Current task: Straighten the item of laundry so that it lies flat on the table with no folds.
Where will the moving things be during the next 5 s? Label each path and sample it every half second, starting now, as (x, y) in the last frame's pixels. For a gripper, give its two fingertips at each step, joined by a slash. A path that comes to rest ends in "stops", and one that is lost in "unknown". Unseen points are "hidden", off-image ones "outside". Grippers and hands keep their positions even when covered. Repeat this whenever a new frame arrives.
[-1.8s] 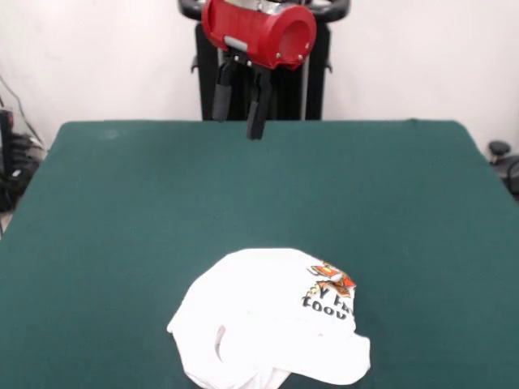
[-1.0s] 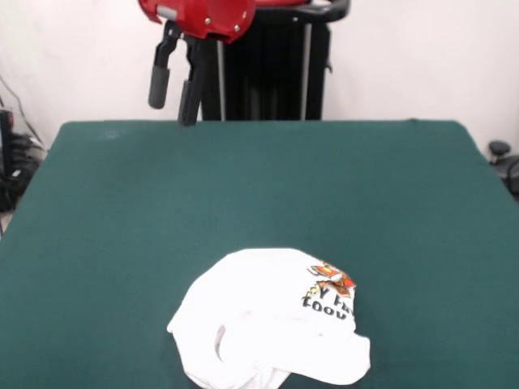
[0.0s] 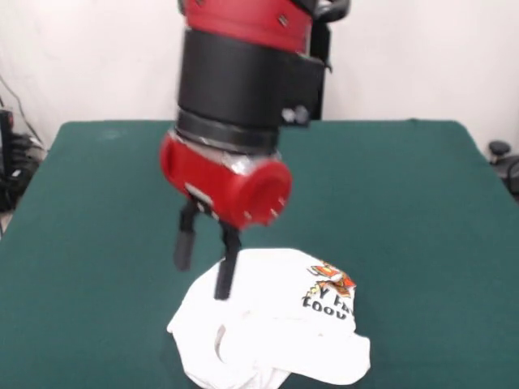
white printed T-shirt: (268, 318) (268, 318) (268, 318) (268, 318) (268, 318) (267, 323) (266, 324) (264, 321) (264, 306) (247, 244) (173, 177)
gripper: (208, 292)/(180, 268) (294, 369)/(258, 342) outside/(292, 367) (286, 349)/(256, 322) (285, 355)/(256, 328) (285, 385)/(257, 359) outside/(256, 364) (262, 368)/(262, 368) (264, 341)/(264, 340) (237, 264)/(237, 264) (153, 151)/(153, 151)

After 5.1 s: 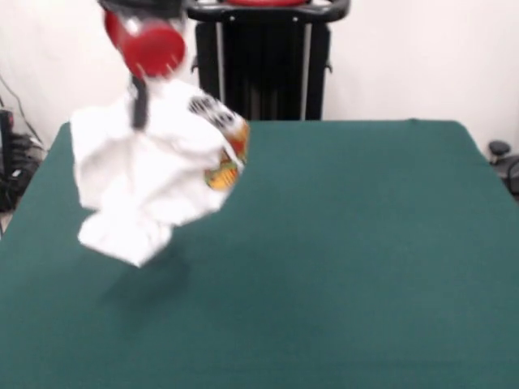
white printed T-shirt: (156, 164) (97, 88) (85, 93) (82, 132) (159, 79) (45, 79) (56, 144) (100, 189) (201, 190) (241, 215) (253, 233)
gripper: (135, 125)/(134, 125) (66, 19)/(66, 19) outside (53, 63)/(52, 63) (125, 14)/(125, 14) outside outside (95, 148)/(95, 148) (194, 153)/(194, 153) (256, 181)/(256, 181) (257, 246)/(257, 246)

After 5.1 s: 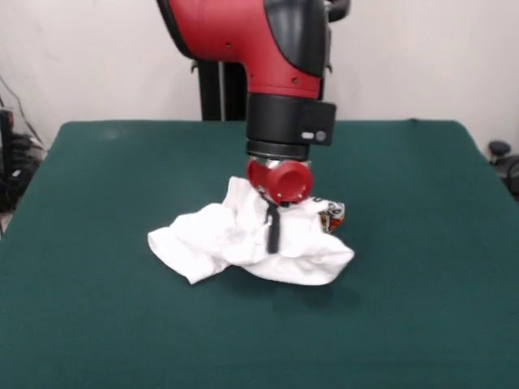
white printed T-shirt: (254, 236) (326, 222) (416, 190) (444, 146) (394, 150) (355, 111) (338, 83) (330, 66) (304, 88) (264, 151) (264, 151)
gripper: (265, 249)/(264, 248) (343, 219)/(343, 219) (422, 163)/(422, 162) (456, 113)/(455, 113) (389, 120)/(389, 120) (344, 77)/(344, 77) (328, 50)/(328, 49) (318, 33)/(318, 32) (294, 49)/(294, 49) (227, 170)/(227, 170) (224, 176)/(225, 175)

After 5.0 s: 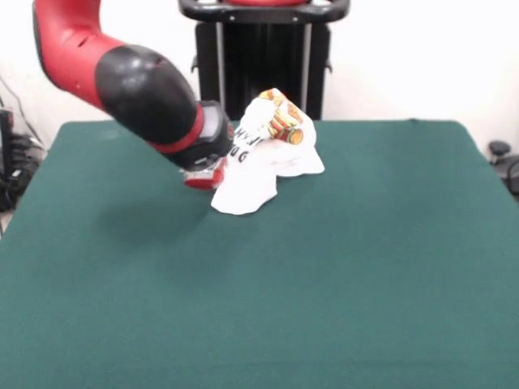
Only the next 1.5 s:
white printed T-shirt: (264, 151) (258, 152) (242, 154) (142, 178)
gripper: (224, 176)/(225, 175) (221, 176)/(221, 175) (209, 178)/(209, 178) (126, 205)/(126, 205)

